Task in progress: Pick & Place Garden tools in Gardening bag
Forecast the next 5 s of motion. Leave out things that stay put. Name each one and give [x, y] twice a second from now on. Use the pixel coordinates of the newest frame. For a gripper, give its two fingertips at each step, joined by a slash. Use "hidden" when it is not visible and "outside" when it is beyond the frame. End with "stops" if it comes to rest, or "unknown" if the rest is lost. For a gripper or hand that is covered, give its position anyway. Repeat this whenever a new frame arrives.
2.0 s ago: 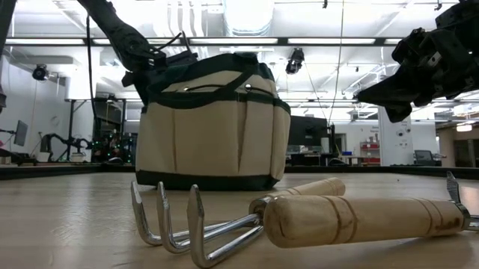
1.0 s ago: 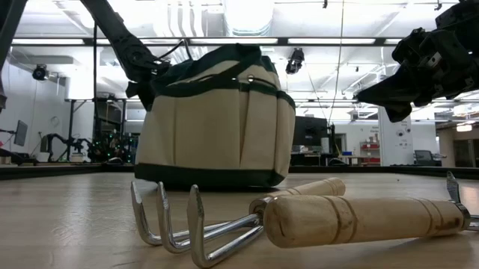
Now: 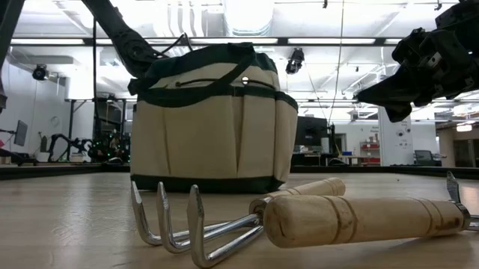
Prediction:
robot's left gripper: [204, 170]/[209, 166] [204, 169]/[209, 166] [199, 177]/[203, 174] [200, 179]/[203, 176] [202, 179]/[204, 176] [202, 178]/[204, 176] [199, 180]/[201, 178] [199, 180]/[200, 179] [199, 180]/[200, 180] [200, 180]/[201, 179] [209, 154]/[210, 154]

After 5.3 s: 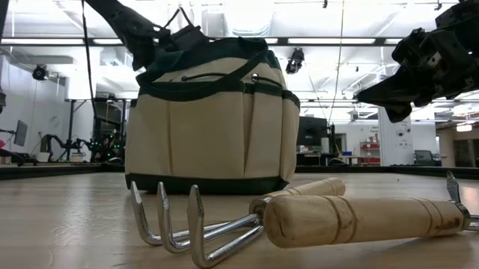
green-handled pruning shears: hidden hidden hidden hidden [255, 61] [263, 51] [275, 40] [289, 30] [303, 30] [315, 37] [320, 42]
robot's left gripper: [213, 139]/[214, 139] [219, 111]/[221, 111] [229, 87]/[231, 86] [236, 79]/[238, 78] [248, 63]/[250, 61] [255, 50]/[257, 47] [270, 46]/[272, 43] [285, 29]/[287, 25] [300, 23]/[302, 18] [311, 31]/[313, 27] [316, 39]/[317, 34]
robot's right gripper: [359, 97]/[358, 99] [359, 97]/[358, 99] [359, 97]/[358, 99] [359, 97]/[358, 99] [357, 92]/[356, 94] [357, 91]/[356, 93] [357, 88]/[356, 90] [358, 79]/[357, 81] [361, 62]/[359, 64] [368, 52]/[362, 58] [378, 21]/[362, 36]

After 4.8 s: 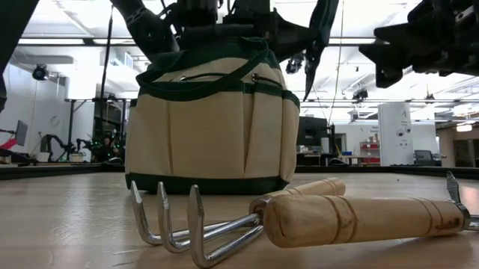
green-handled pruning shears: [320, 41] [322, 43] [331, 45] [337, 47] [338, 48] [337, 49] [335, 51] [321, 50] [307, 48] [293, 47] [293, 64]
robot's left gripper: [314, 38]/[316, 33] [318, 39]/[320, 34] [330, 39]/[333, 35] [331, 44]/[333, 40] [332, 44]/[334, 39] [332, 46]/[335, 38] [295, 33]/[299, 24] outside outside outside outside
robot's right gripper: [373, 34]/[359, 48] [379, 19]/[362, 34] [371, 11]/[355, 26] [351, 4]/[334, 20] [334, 10]/[326, 17] [334, 11]/[331, 13] [327, 15]/[325, 18] [310, 4]/[309, 6] [280, 8]/[279, 11] [269, 24]/[268, 26] [272, 46]/[271, 49]

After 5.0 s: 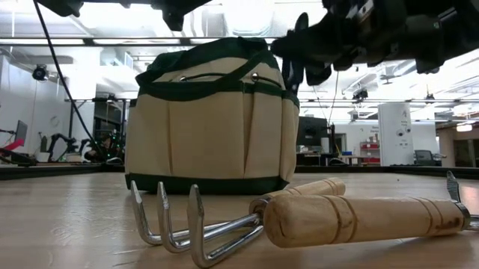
green-handled pruning shears: [293, 64] [289, 86] [289, 95] stops
wooden-handled hand rake: [247, 215] [247, 215] [247, 215] [247, 215] [247, 215] [247, 215] [247, 215] [247, 215] [247, 215] [245, 211] [241, 204]
robot's left gripper: outside outside outside outside outside [200, 1]/outside [155, 126]/[115, 116] [142, 124]/[91, 109] outside [143, 138]/[98, 143] [155, 206]/[113, 228]
robot's right gripper: [272, 46]/[271, 49] [262, 63]/[261, 66] [268, 43]/[263, 53] outside/[289, 13] [316, 18]/[302, 33] [343, 32]/[327, 44] [343, 32]/[328, 44] [341, 34]/[328, 44] [340, 33]/[328, 43] [339, 28]/[326, 39] [338, 28]/[327, 38]

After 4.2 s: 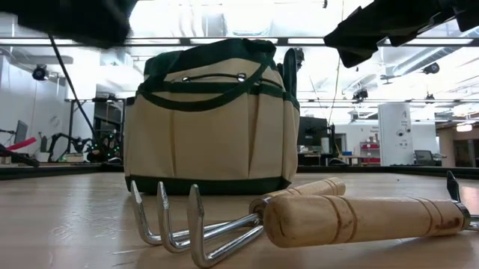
wooden-handled hand rake: [247, 215] [243, 208] [239, 201] [236, 194] [241, 178] [220, 197] [194, 208] [182, 204] [193, 214] stops
wooden-handled hand rake: [393, 217] [393, 217] [393, 217] [393, 217] [394, 217] [411, 215] [436, 213] stops
robot's left gripper: [122, 35]/[64, 14] [155, 162]/[110, 173] [148, 213]/[127, 224] [168, 209]/[168, 209] [188, 135]/[188, 135] [187, 128]/[187, 128] [132, 193]/[115, 197] [144, 190]/[106, 195] [160, 164]/[118, 156] [175, 185]/[138, 187] [170, 194]/[142, 196]
robot's right gripper: [339, 32]/[327, 42] [338, 28]/[326, 38] [338, 28]/[326, 38] [337, 28]/[327, 37] [338, 28]/[328, 37] [392, 28]/[377, 37] [382, 49]/[369, 56] [373, 64]/[360, 70] [371, 66]/[362, 71] [367, 68]/[358, 72] [366, 68]/[358, 72]

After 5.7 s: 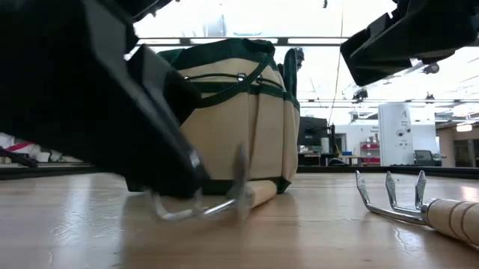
wooden-handled hand rake: [221, 194] [306, 85] [332, 25] [333, 15] [342, 17] [341, 11] [305, 5] [259, 2] [232, 8] [215, 18] [197, 28]
robot's left gripper: [184, 186]/[182, 186] [302, 34]/[302, 34] outside outside outside outside outside outside outside outside outside
robot's right gripper: [365, 58]/[356, 63] outside outside outside/[311, 8] [333, 0]/[318, 6] outside outside outside outside outside outside

